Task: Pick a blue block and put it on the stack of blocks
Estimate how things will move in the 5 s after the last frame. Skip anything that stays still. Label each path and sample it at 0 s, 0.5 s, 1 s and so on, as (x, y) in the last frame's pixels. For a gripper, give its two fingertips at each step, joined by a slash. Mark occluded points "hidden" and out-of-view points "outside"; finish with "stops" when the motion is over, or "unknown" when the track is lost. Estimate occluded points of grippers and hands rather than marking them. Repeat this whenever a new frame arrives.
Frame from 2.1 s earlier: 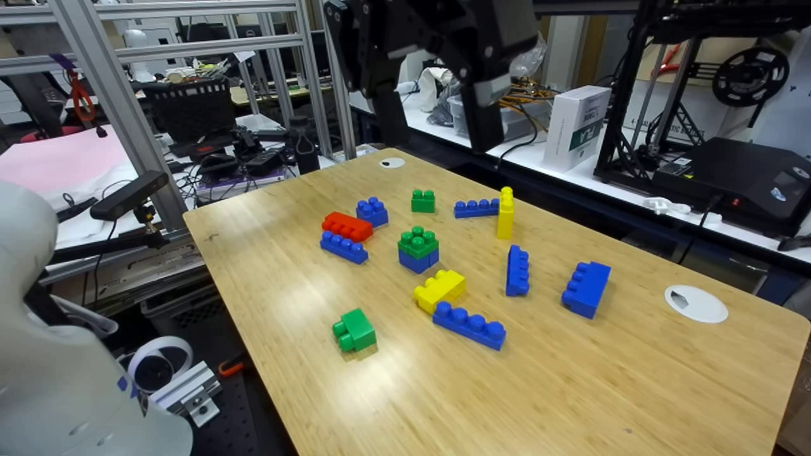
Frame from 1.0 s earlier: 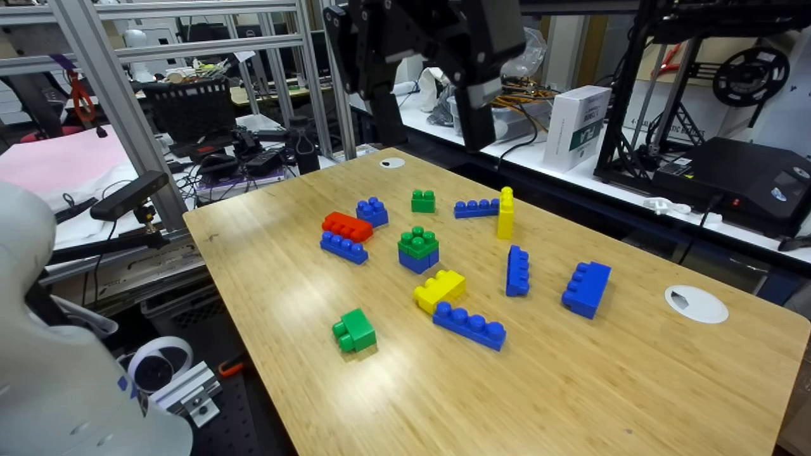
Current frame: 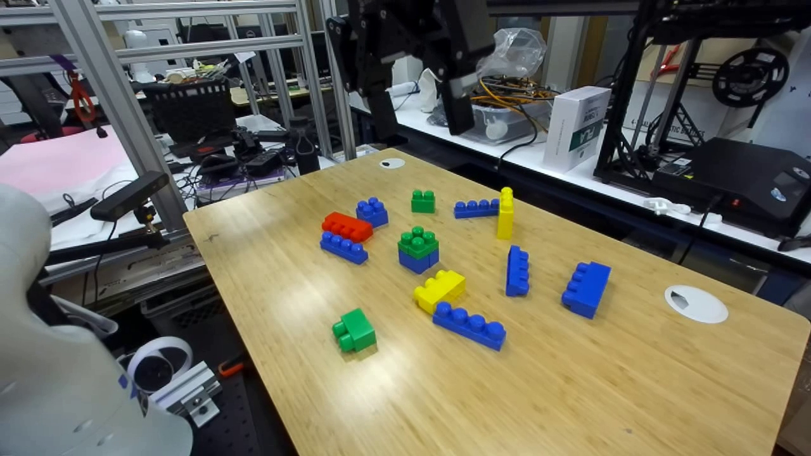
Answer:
gripper: (465, 128)/(395, 134) (451, 131)/(397, 137) (440, 139)/(392, 143) (424, 146)/(383, 145) (423, 147)/(383, 145) (422, 146)/(382, 145) (412, 141)/(376, 140) (409, 152)/(377, 149) (392, 163)/(365, 157) (389, 176)/(367, 167) (384, 193)/(366, 181)

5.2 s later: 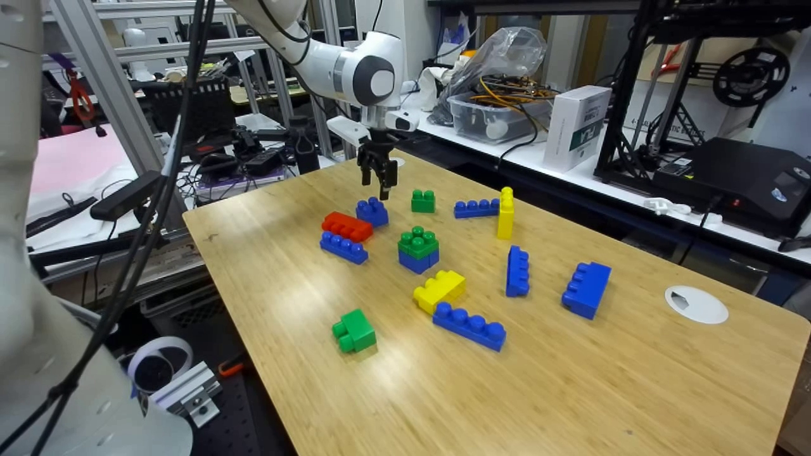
small square blue block: (371, 213) (371, 213) (371, 213) (371, 213) (371, 213) (371, 213) (372, 213) (372, 213) (376, 213) (377, 212) (377, 192)
gripper: (384, 198)/(367, 185) (382, 204)/(366, 190) (378, 210)/(363, 195) (376, 209)/(361, 195) (381, 210)/(365, 197) (384, 213)/(367, 200) (384, 214)/(367, 202) (385, 216)/(369, 203) (382, 216)/(367, 204) (377, 221)/(366, 212) (382, 202)/(370, 193)

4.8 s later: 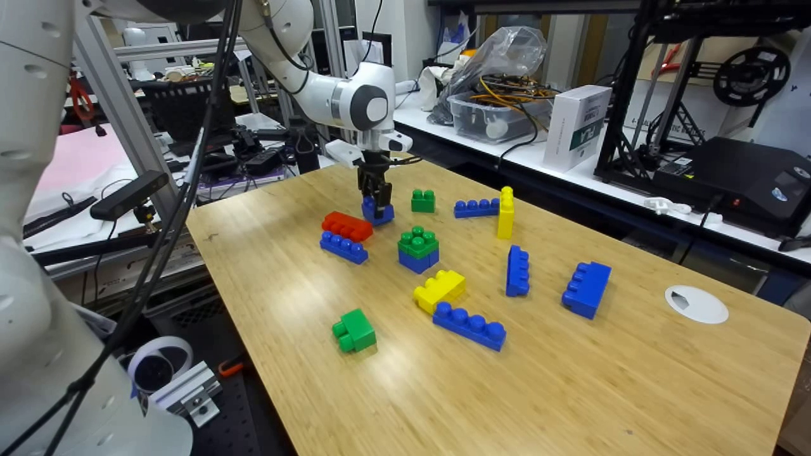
small square blue block: (378, 212) (375, 164) (374, 142) (388, 163) (399, 182) (410, 196) (414, 202) (414, 207) (412, 215) (414, 220) (415, 222)
gripper: (379, 217)/(368, 208) (378, 170)/(362, 164) (383, 148)/(362, 145) (398, 170)/(374, 166) (409, 191)/(385, 185) (422, 208)/(398, 200) (423, 213)/(399, 205) (423, 213)/(399, 205) (421, 224)/(398, 214) (421, 230)/(399, 220) (422, 231)/(400, 221)

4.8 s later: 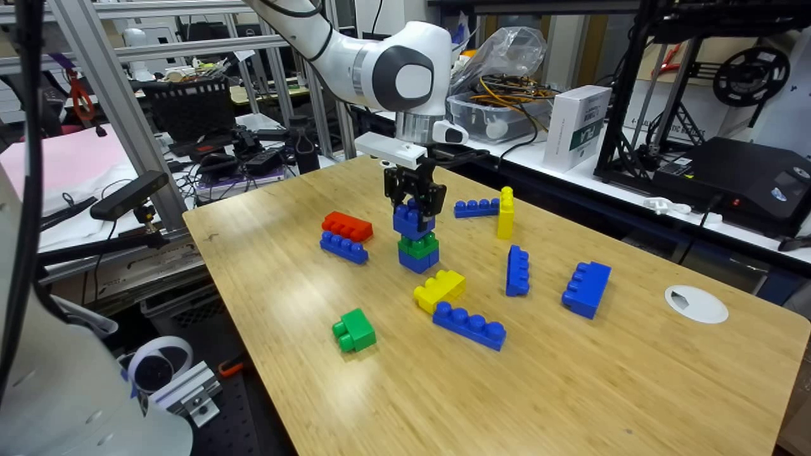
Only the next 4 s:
gripper: (422, 230)/(399, 220) (423, 234)/(401, 224) (422, 237)/(400, 226) (421, 243)/(399, 233) (422, 243)/(400, 233) (426, 238)/(403, 230) (426, 226)/(392, 220) (418, 180)/(382, 181) (401, 150)/(364, 152)

